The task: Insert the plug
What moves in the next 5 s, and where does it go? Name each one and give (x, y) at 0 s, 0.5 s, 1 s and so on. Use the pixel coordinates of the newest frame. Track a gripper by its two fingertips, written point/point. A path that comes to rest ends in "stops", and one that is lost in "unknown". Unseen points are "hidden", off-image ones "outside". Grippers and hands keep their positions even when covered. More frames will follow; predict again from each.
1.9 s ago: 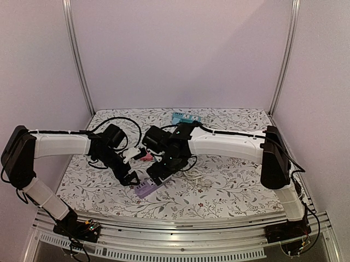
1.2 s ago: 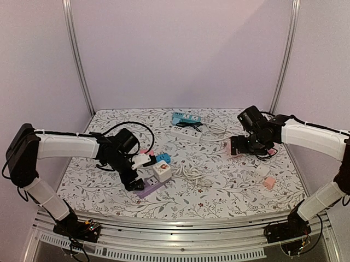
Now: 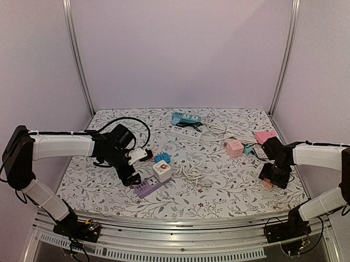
purple power strip: (152, 186) (152, 186) (152, 186) (150, 179) (149, 175) (149, 175) (149, 175) (149, 175) hidden (149, 175) (149, 175)
small salmon plug: (268, 183) (269, 184) (265, 182) (258, 170) (238, 156) (185, 157) (160, 169) (153, 170) (151, 171) (153, 157) (150, 158)
robot's left gripper: (131, 165)/(139, 183) (131, 165)/(140, 183) (139, 173)/(145, 193) (137, 173)/(144, 191) (128, 164)/(134, 182) (122, 132)/(122, 159) (141, 151)/(127, 179) (156, 160)/(146, 178) (151, 167)/(148, 173) (149, 152)/(148, 161) (151, 155)/(150, 165)
robot's right gripper: (264, 178)/(279, 185) (264, 182)/(273, 186) (260, 180)/(269, 183) (253, 168)/(262, 171) (235, 156)/(244, 158) (179, 158)/(187, 157) (155, 178)/(161, 174) (148, 178)/(154, 174) (146, 178)/(151, 174) (173, 173)/(179, 147) (154, 173)/(156, 143)

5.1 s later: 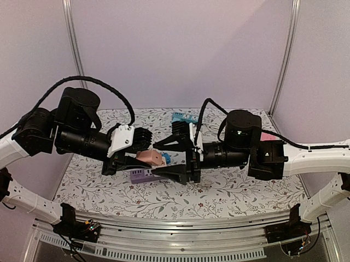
purple power strip: (149, 175) (149, 175) (149, 175) (149, 175) (149, 175) (149, 175) (149, 175) (153, 181) (157, 191) stops
white cube adapter with picture: (160, 166) (160, 166) (160, 166) (160, 166) (160, 166) (160, 166) (160, 166) (164, 173) (170, 182) stops
small salmon plug: (149, 158) (148, 155) (149, 133) (144, 145) (142, 160) (150, 159) (158, 156) (165, 156) (168, 161) (160, 175) (157, 183)
bundled white cord of purple strip: (192, 175) (192, 175) (192, 175) (192, 175) (192, 175) (192, 175) (192, 175) (197, 179) (203, 184) stops
robot's left gripper: (151, 155)/(150, 165) (150, 155)/(150, 164) (128, 128)/(132, 159) (105, 149)/(113, 171) (98, 154)/(109, 170) (113, 161)/(120, 176) (131, 168)/(133, 185) (138, 179)/(139, 189) (142, 185)/(143, 204) (121, 159)/(129, 177) (118, 156)/(127, 173)
robot's right gripper: (152, 170)/(154, 146) (149, 160)/(150, 150) (150, 138)/(152, 130) (140, 151)/(140, 144) (142, 168)/(142, 162) (142, 171)/(142, 165) (155, 161)/(155, 155) (168, 158)/(168, 152) (170, 162)/(170, 155) (150, 174)/(150, 167) (156, 189)/(156, 183)

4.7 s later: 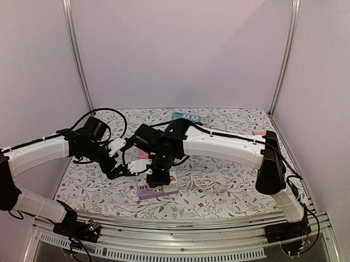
purple power strip: (157, 191) (157, 191) (157, 189) (158, 186) (167, 185) stops
white cube adapter with picture: (170, 182) (170, 182) (170, 181) (170, 180) (180, 179) stops
small salmon plug: (156, 182) (157, 184) (157, 184) (157, 182) hidden (169, 182) stops
bundled white cord of purple strip: (203, 184) (203, 184) (203, 184) (204, 184) (211, 185) stops
robot's left gripper: (118, 157)/(127, 174) (118, 156)/(127, 173) (119, 156)/(128, 173) (120, 157)/(129, 173) (121, 157)/(129, 173) (122, 158)/(129, 175) (128, 151)/(133, 166) (166, 174)/(165, 186) (168, 178)/(168, 185) (169, 180)/(169, 185) (168, 181)/(168, 186)
robot's right gripper: (152, 185)/(152, 179) (156, 188)/(156, 182) (158, 188)/(157, 182) (157, 186)/(157, 180) (162, 187)/(164, 177) (161, 191)/(165, 171) (165, 151)/(177, 135) (196, 157)/(206, 158) (185, 169)/(190, 169) stops

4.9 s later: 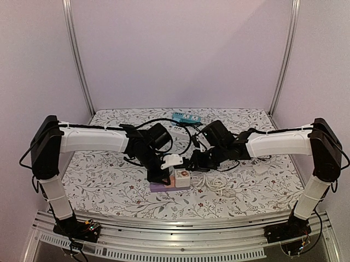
purple power strip: (170, 186) (168, 187) (167, 188) (167, 187) (155, 181) (125, 170) (97, 168) (91, 165) (85, 162) stops
white cube adapter with picture: (183, 179) (180, 180) (178, 180) (178, 179) (164, 172) (132, 160) (102, 156) (95, 151) (89, 146) stops
small salmon plug: (169, 182) (167, 184) (165, 185) (165, 184) (152, 177) (121, 167) (94, 163) (89, 159) (84, 155) stops
bundled white cord of purple strip: (214, 185) (212, 185) (211, 186) (211, 186) (196, 178) (161, 162) (128, 153) (119, 148) (112, 143) stops
flat pink adapter: hidden hidden hidden (146, 155) hidden (144, 152) (135, 144) (134, 142) stops
flat blue adapter: hidden hidden (162, 159) (162, 159) (161, 157) (160, 153) (159, 150) stops
robot's left gripper: (168, 180)/(169, 185) (167, 180)/(167, 189) (158, 175)/(158, 196) (153, 178)/(154, 194) (153, 180)/(154, 190) (111, 172)/(115, 179) (82, 171)/(89, 176) (76, 167)/(84, 170) (76, 164)/(89, 167) (68, 154)/(84, 160) (71, 145)/(87, 153)
robot's right gripper: (186, 170)/(188, 170) (182, 170)/(187, 170) (177, 172)/(191, 170) (191, 156)/(209, 154) (200, 156)/(218, 153) (205, 154)/(223, 151) (211, 152)/(230, 150) (224, 148)/(244, 147) (227, 147)/(247, 143) (226, 149)/(244, 144) (215, 124)/(232, 118)

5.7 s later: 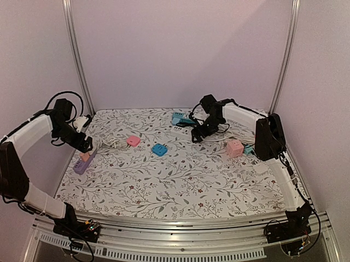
white power strip: (186, 134) (183, 135) (184, 163) (185, 184) (186, 188) stops
pink cube adapter: (235, 148) (235, 148) (235, 151) (234, 156) (234, 159) (234, 159) (234, 160) (234, 160) (213, 146) (194, 142) (185, 143)
robot's left gripper: (77, 141)/(92, 149) (78, 142)/(93, 149) (78, 141)/(93, 149) (79, 142)/(94, 150) (81, 143)/(95, 151) (85, 143)/(99, 152) (85, 145)/(100, 154) (86, 146)/(100, 155) (94, 132)/(106, 143) (115, 124)/(118, 143) (140, 130)/(135, 159)
robot's right gripper: (194, 141)/(205, 134) (190, 141)/(196, 137) (197, 169)/(200, 162) (201, 192)/(202, 183) (200, 160)/(212, 142) (231, 145)/(251, 145) (227, 155)/(241, 157) (227, 155)/(240, 157) (206, 142)/(212, 136) (181, 140)/(182, 123) (168, 147)/(169, 128)

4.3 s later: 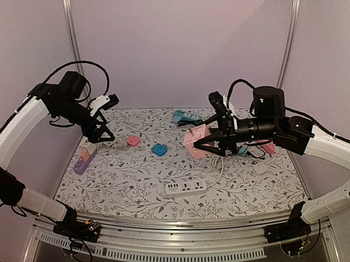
pink cube adapter: (199, 141) (189, 142) (180, 143) (176, 144) (177, 144) (171, 153) (167, 155) (170, 124) (177, 98) (180, 97) (179, 101)
robot's left gripper: (107, 124)/(114, 139) (127, 131)/(124, 158) (147, 132)/(142, 164) (169, 133)/(168, 158) (170, 138)/(169, 157) (169, 137)/(167, 158) (158, 149)/(153, 170) (156, 107)/(161, 121) (169, 104)/(173, 103) (170, 103)/(173, 100) (163, 103)/(169, 100)
robot's right gripper: (195, 143)/(197, 129) (170, 144)/(171, 126) (170, 151)/(170, 132) (173, 152)/(172, 132) (173, 153)/(172, 132) (173, 156)/(175, 123) (187, 164)/(188, 130) (190, 157)/(195, 123) (168, 121)/(186, 93) (170, 105)/(186, 86) (171, 111)/(184, 95)

